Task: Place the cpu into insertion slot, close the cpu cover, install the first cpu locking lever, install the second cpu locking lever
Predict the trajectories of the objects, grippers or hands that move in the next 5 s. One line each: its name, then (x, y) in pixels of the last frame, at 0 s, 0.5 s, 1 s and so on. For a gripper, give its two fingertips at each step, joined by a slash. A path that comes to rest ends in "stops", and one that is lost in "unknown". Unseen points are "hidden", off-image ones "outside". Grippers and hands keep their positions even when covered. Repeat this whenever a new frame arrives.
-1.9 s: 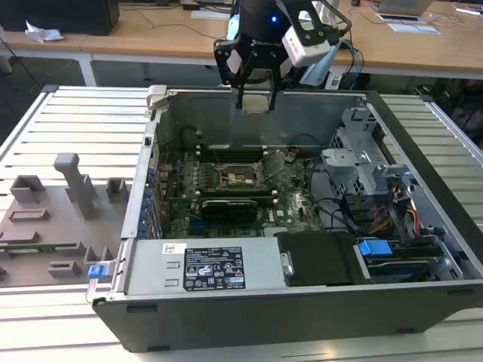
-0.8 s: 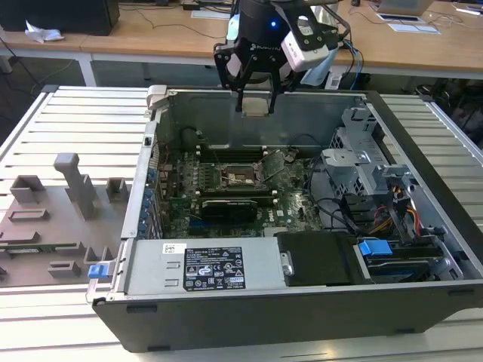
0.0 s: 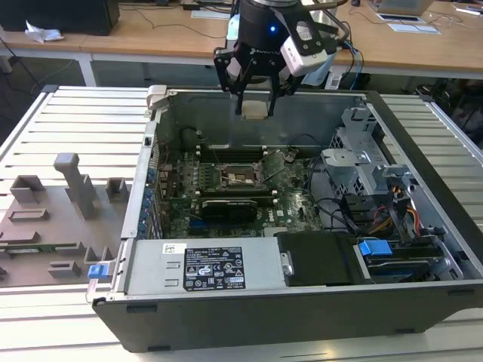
silver CPU chip: (254, 110) (254, 111) (254, 112) (254, 113) (254, 114) (254, 114) (254, 116) (254, 118) (254, 120) stops
gripper: (267, 114)/(240, 113) (267, 115)/(240, 114) (267, 116)/(240, 114) (266, 117)/(240, 115) (266, 118)/(240, 117) (266, 119)/(240, 118) (266, 120)/(240, 119) (266, 121)/(240, 120) (266, 123)/(240, 122) stops

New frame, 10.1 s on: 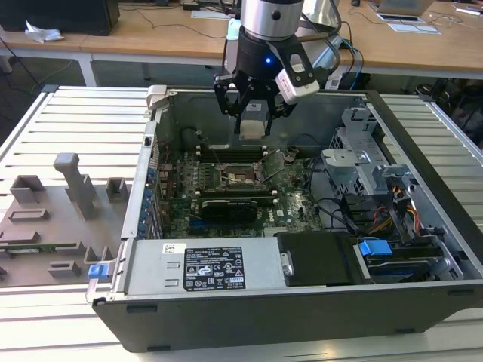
silver CPU chip: (252, 130) (252, 131) (252, 132) (252, 132) (252, 133) (252, 134) (251, 135) (251, 136) (251, 138) stops
gripper: (264, 133)/(239, 132) (264, 134)/(239, 133) (264, 135)/(239, 134) (264, 135)/(239, 135) (264, 136)/(239, 135) (264, 137)/(239, 136) (263, 138)/(239, 137) (263, 139)/(239, 138) (263, 140)/(238, 140) (263, 143)/(238, 142) (263, 146)/(239, 145)

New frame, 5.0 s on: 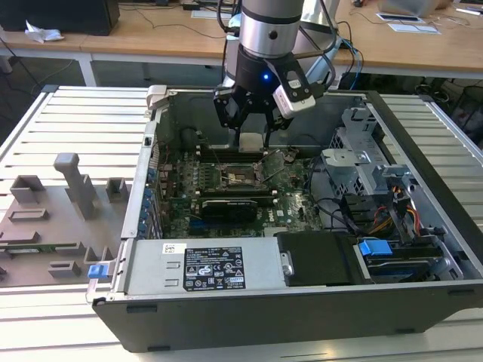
silver CPU chip: (251, 142) (251, 144) (250, 147) (249, 150) stops
gripper: (263, 146)/(239, 145) (263, 148)/(238, 147) (262, 149)/(238, 148) (261, 153)/(237, 152) (261, 155)/(237, 155) stops

